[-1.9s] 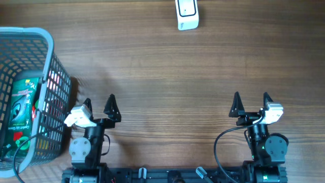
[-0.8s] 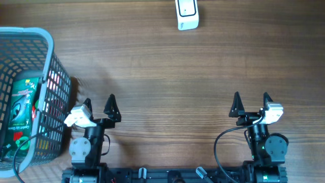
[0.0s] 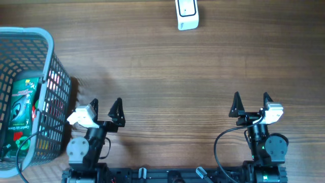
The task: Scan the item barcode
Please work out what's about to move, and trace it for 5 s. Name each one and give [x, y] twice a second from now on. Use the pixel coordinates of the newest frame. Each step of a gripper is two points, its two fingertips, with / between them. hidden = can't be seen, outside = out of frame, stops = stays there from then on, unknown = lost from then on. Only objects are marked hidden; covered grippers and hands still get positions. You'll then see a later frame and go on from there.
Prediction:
robot's left gripper: [97, 99]/[119, 99] [85, 99]/[111, 99] [80, 88]/[108, 82] [78, 88]/[107, 82] [55, 92]/[84, 77] [38, 98]/[68, 78] [27, 95]/[58, 72] [13, 104]/[41, 76] [6, 110]/[30, 79] outside/[6, 85] [12, 141]/[7, 107]

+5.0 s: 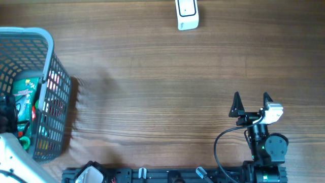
red sauce bottle with yellow label and green cap: [37, 144] [38, 145] [39, 145] [40, 145] [42, 145] [43, 145] [43, 145] [43, 145] [43, 145] [43, 145] [35, 139]
robot's left gripper: [12, 141]/[7, 107] [22, 145]/[17, 115] [25, 153]/[20, 123] [26, 157]/[22, 128] [35, 160]/[31, 132] [38, 161]/[35, 134] [38, 161]/[35, 134] [38, 161]/[35, 134] [37, 158]/[33, 133] [36, 152]/[34, 139] [32, 148]/[30, 137]

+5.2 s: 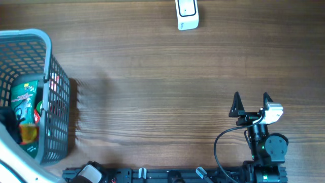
red sauce bottle with yellow label and green cap: [27, 134] [12, 96] [41, 70] [108, 59] [157, 73] [170, 78] [172, 78] stops
robot's left gripper: [14, 140]/[11, 128] outside [29, 84]/[26, 70] [94, 65]/[99, 53] [144, 69]/[154, 63] [162, 73]/[172, 69] [167, 74]/[177, 70] [166, 75]/[181, 70] [148, 54]/[178, 46] [70, 54]/[98, 32] [6, 88]/[19, 52]

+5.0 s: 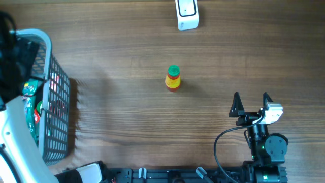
small jar with white label and green lid: [46, 107] [46, 107] [46, 107] [46, 107] [46, 107] [60, 94] [79, 77] [98, 60] [131, 68] [148, 76] [152, 81]
robot's left gripper: [8, 85]/[22, 50] [10, 114]/[14, 81] [47, 119]/[52, 93] [56, 123]/[61, 98] [57, 120]/[61, 104] [35, 109]/[39, 91] [30, 94]/[36, 74] [88, 74]/[103, 62] [127, 73]/[143, 66] [145, 83]/[160, 79] [146, 88]/[165, 84]

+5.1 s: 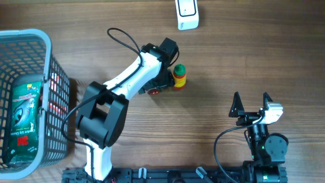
green 3M gloves packet: [24, 123] hidden hidden [24, 123] [24, 123] [24, 122] [22, 106] [18, 82] [14, 57] [76, 40] [145, 28]
robot's left gripper: [144, 90]/[165, 85] [116, 58]/[143, 45] [5, 102]/[10, 65] [17, 126]/outside [34, 124]/[15, 104] [41, 124]/[26, 109] [31, 122]/[22, 112] [23, 106]/[22, 106] outside [82, 49]/[82, 49] [145, 31]/[145, 31]

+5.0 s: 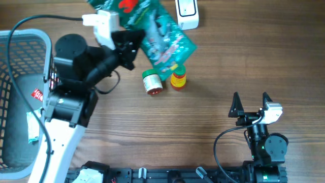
green 3M gloves packet: [145, 28] [209, 43] [214, 70] [207, 85] [206, 95] stops
robot's left gripper: [145, 31]/[145, 31] [206, 49]/[206, 49] [210, 77]/[210, 77] [205, 80]/[210, 83] [198, 65]/[215, 72] [102, 39]/[136, 36] [85, 40]/[122, 33] [46, 50]/[77, 31] [28, 74]/[48, 47] [25, 102]/[30, 72] [25, 125]/[19, 97]

